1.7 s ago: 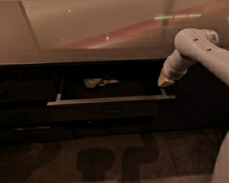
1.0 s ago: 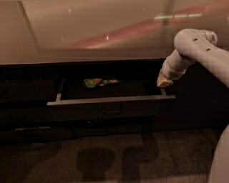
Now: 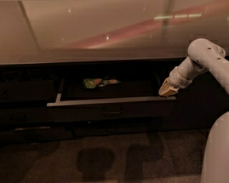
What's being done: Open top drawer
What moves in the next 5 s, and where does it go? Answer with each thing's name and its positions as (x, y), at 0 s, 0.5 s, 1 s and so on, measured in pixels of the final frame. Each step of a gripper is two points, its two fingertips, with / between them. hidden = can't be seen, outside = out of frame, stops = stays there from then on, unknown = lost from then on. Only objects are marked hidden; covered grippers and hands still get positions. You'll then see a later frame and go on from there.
robot gripper: (159, 93)/(160, 96) (159, 93)/(160, 96) (159, 94)/(160, 96) (162, 95)/(164, 98) (172, 98)/(174, 101) (171, 118)/(173, 122) (170, 120)/(171, 123) (169, 113)/(170, 117) (169, 108)/(170, 112) (170, 99)/(172, 103) (173, 87)/(175, 90)

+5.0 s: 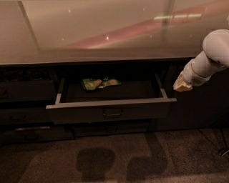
robot gripper: (173, 87)/(175, 90) (172, 87)/(174, 90) (169, 91)/(170, 93) (166, 94)/(167, 97) (165, 91)/(166, 94) (164, 87)/(165, 89) (166, 84)/(167, 87) (161, 85)/(162, 88) (156, 86)/(157, 89) (155, 88)/(157, 90) (163, 93)/(164, 95)

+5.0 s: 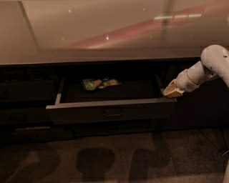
dark gray drawer: (111, 100) (111, 100) (111, 100) (111, 100) (111, 100) (111, 100) (111, 101) (112, 103) (112, 106) (112, 109) (112, 109)
green snack bag: (100, 83) (100, 83) (100, 83) (100, 83) (100, 83) (100, 83) (100, 84) (100, 86) (100, 89) (100, 91) (100, 91)
robot gripper: (163, 93)/(164, 95) (162, 91)/(163, 94) (158, 88)/(159, 90) (153, 86)/(155, 88) (150, 88)/(152, 90) (148, 92)/(149, 94) (148, 96)/(149, 98) (148, 101)/(150, 103) (149, 104)/(150, 106) (149, 106)/(151, 108) (149, 107)/(151, 109)

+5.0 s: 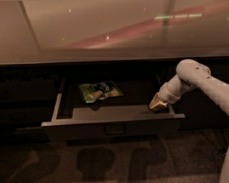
dark gray drawer: (112, 109) (112, 109) (112, 110) (112, 111) (113, 111) (113, 112) (113, 112) (113, 113) (113, 114) stops
green snack bag: (100, 91) (100, 92) (100, 93) (100, 94) (100, 94) (100, 95) (100, 96) (100, 96) (100, 97) stops
robot gripper: (149, 107)/(151, 109) (150, 102)/(152, 112) (150, 96)/(153, 115) (151, 93)/(154, 118) (151, 94)/(154, 118) (151, 94)/(154, 120) (150, 96)/(153, 121) (149, 97)/(153, 122) (149, 98)/(153, 124) (150, 99)/(153, 125) (150, 100)/(153, 126)

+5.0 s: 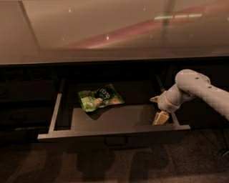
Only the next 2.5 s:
dark gray drawer: (113, 115) (113, 118) (113, 120) (113, 121) (114, 125) (114, 129)
green snack bag: (100, 98) (100, 102) (100, 105) (100, 105) (100, 110) (100, 114)
robot gripper: (150, 100)/(153, 126) (151, 102)/(156, 131) (152, 105)/(160, 136) (151, 104)/(159, 135) (150, 105)/(160, 140) (150, 105)/(161, 144)

